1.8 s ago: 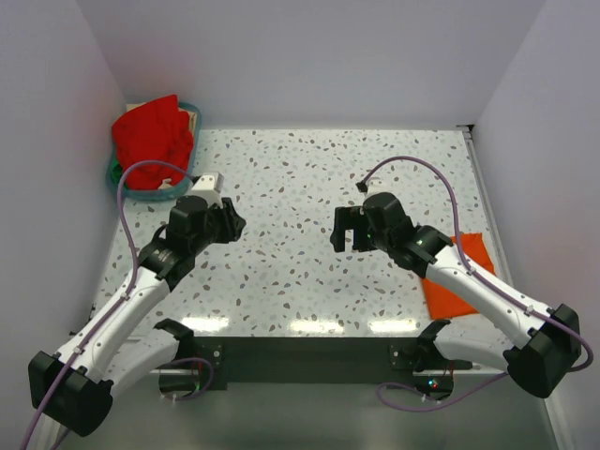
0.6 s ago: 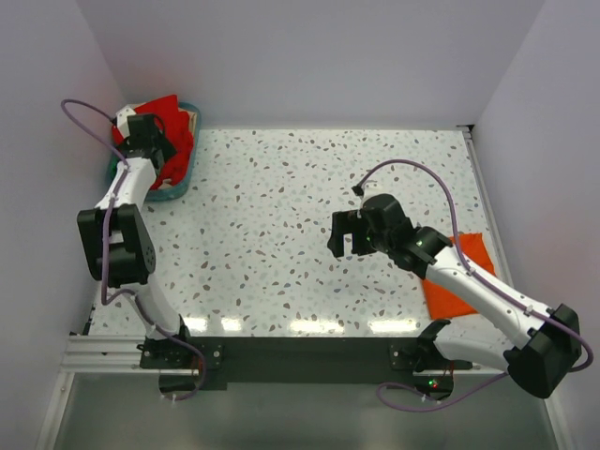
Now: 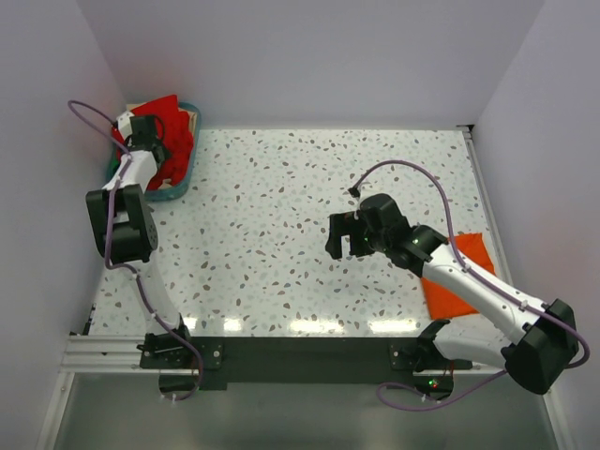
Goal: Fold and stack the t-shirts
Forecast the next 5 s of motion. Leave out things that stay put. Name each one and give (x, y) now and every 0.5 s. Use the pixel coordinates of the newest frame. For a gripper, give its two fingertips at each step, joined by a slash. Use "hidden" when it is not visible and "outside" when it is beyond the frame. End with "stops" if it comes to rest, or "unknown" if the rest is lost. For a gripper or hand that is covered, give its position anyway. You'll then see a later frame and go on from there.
red t-shirt: (153, 141) (153, 141) (181, 151) (209, 162) (261, 188) (285, 201) (284, 201) (284, 201) (284, 201) (293, 198) (294, 205)
robot's left gripper: (144, 168)/(157, 157) (147, 160)/(147, 160) (130, 99)/(130, 99) (172, 66)/(172, 66) (261, 106)/(261, 106) (261, 162)/(276, 159) (240, 239)/(255, 233) (238, 249)/(253, 244) (248, 245)/(248, 245) (244, 226)/(244, 226) (205, 170)/(205, 170)
robot's right gripper: (327, 247)/(356, 241) (326, 248)/(355, 242) (325, 243)/(354, 236) (323, 226)/(353, 220) (320, 221)/(349, 215) (318, 239)/(346, 232) (317, 237)/(344, 226) (288, 214)/(311, 203) (287, 213)/(299, 207) (315, 195)/(315, 195) (373, 148)/(373, 148)

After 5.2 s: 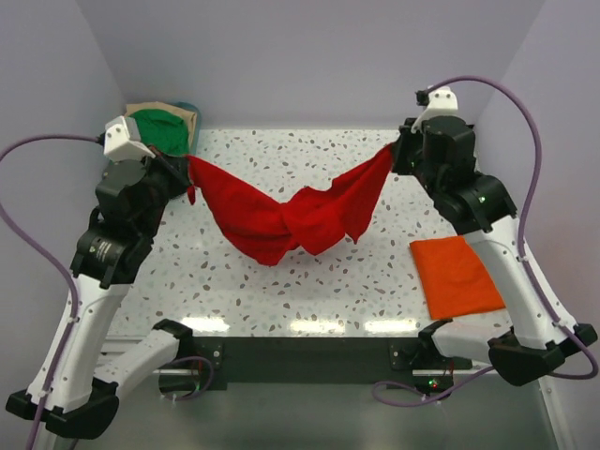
red t-shirt: (292, 210) (297, 209) (299, 208) (299, 208) (301, 207) (305, 205) (301, 202) (285, 191) (305, 192) (289, 107) (304, 121)
robot's left gripper: (185, 157)/(185, 157) (191, 149)/(191, 149) (200, 180)/(216, 170) (217, 270)/(230, 261) (228, 258)/(234, 255) (204, 230)/(204, 230) (163, 164)/(163, 164) (127, 133)/(127, 133) (169, 90)/(169, 90) (164, 19)/(164, 19) (165, 85)/(165, 85)
robot's right gripper: (393, 145)/(393, 145) (408, 165)/(408, 165) (395, 192)/(395, 192) (396, 199)/(396, 199) (394, 201)/(394, 201) (396, 198)/(397, 198) (414, 165)/(414, 165) (459, 129)/(459, 129) (437, 101)/(437, 101) (403, 42)/(403, 42) (417, 91)/(417, 91)

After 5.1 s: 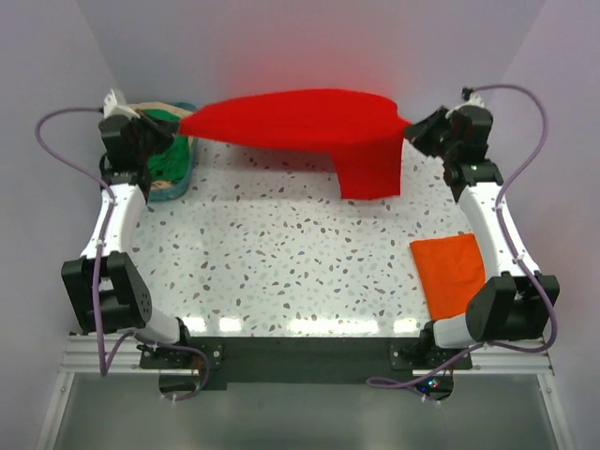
red t-shirt: (310, 130) (306, 182) (307, 189) (307, 189) (308, 188) (308, 181) (308, 180) (308, 180) (308, 180) (310, 183) (308, 196)
robot's left gripper: (176, 123)/(176, 123) (197, 218)/(197, 218) (198, 221)/(198, 221) (199, 224)/(199, 224) (198, 213)/(198, 213) (198, 199)/(198, 199) (200, 200)/(200, 200) (201, 200)/(201, 200) (202, 201)/(202, 201) (199, 212)/(199, 212) (191, 236)/(191, 236)
robot's right gripper: (406, 129)/(406, 129) (392, 204)/(396, 207) (392, 222)/(408, 232) (379, 255)/(393, 261) (381, 221)/(381, 221) (377, 197)/(381, 199) (387, 214)/(403, 221) (386, 231)/(399, 237) (391, 237)/(391, 237) (396, 234)/(396, 234) (399, 261)/(399, 261)

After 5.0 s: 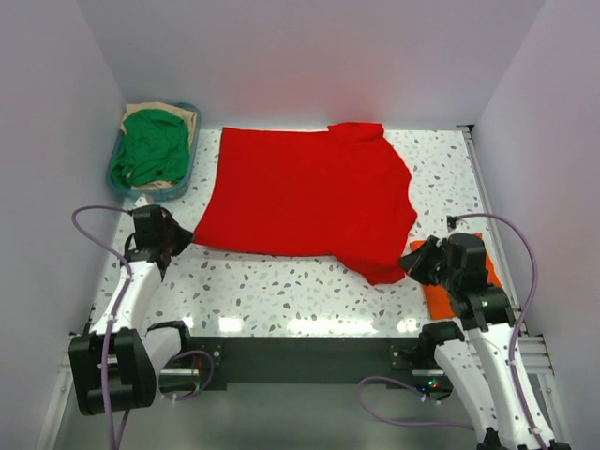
red t-shirt: (308, 196) (308, 202) (309, 191) (309, 185) (309, 183) stops
robot's left gripper: (191, 234)/(191, 234) (192, 239)/(192, 239) (200, 200)/(200, 200) (204, 188)/(204, 188) (206, 185)/(206, 185) (208, 185)/(208, 185) (209, 182)/(209, 182) (211, 178)/(211, 178) (210, 178)/(211, 178) (208, 177)/(211, 173) (202, 212)/(210, 203)
robot's right gripper: (400, 260)/(400, 260) (394, 258)/(394, 258) (386, 215)/(386, 215) (392, 198)/(392, 198) (400, 193)/(400, 193) (398, 177)/(398, 177) (399, 163)/(399, 163) (398, 181)/(398, 181) (402, 184)/(402, 184) (402, 187)/(403, 188) (397, 188)/(411, 200)

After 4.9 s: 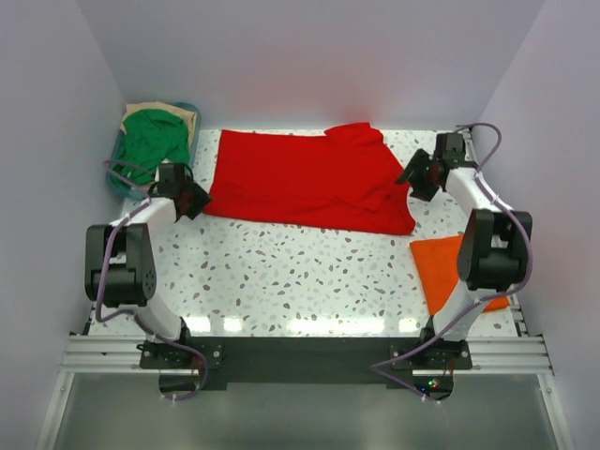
red t-shirt: (310, 180) (310, 180) (310, 180) (309, 178) (308, 183) (310, 221) (311, 228) stops
robot's left gripper: (203, 208)/(211, 199) (205, 221)/(214, 211) (206, 220)/(214, 210) (209, 210)/(209, 209) (195, 219)/(195, 219) (187, 267)/(194, 257) (195, 232)/(206, 221) (213, 233)/(225, 226) (212, 226)/(226, 219) (214, 229)/(228, 223) (214, 230)/(228, 224)
robot's right gripper: (397, 182)/(411, 193) (397, 224)/(410, 235) (393, 226)/(405, 237) (399, 216)/(399, 216) (408, 217)/(408, 217) (409, 263)/(415, 268) (399, 246)/(415, 255) (379, 263)/(391, 267) (376, 263)/(385, 267) (379, 261)/(379, 261) (365, 235)/(365, 235)

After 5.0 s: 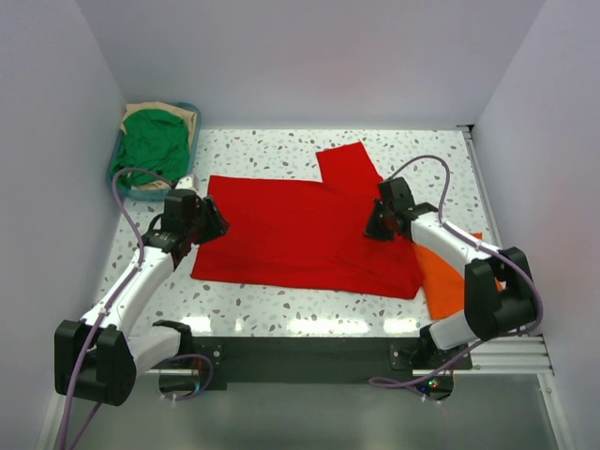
robot's left gripper: (214, 230)/(228, 224) (215, 231)/(229, 225) (216, 231)/(230, 226) (216, 231)/(230, 226) (216, 231)/(230, 226) (217, 233)/(231, 227) (217, 232)/(231, 227) (217, 233)/(231, 227) (220, 244)/(233, 237) (214, 266)/(225, 256) (207, 268)/(217, 258)
robot's right gripper: (365, 235)/(365, 235) (374, 255)/(380, 257) (377, 264)/(387, 268) (379, 267)/(384, 269) (379, 262)/(379, 262) (377, 256)/(377, 256) (365, 229)/(365, 229) (351, 212)/(351, 212) (344, 217)/(347, 217) (328, 216)/(343, 216) (307, 254)/(320, 249)

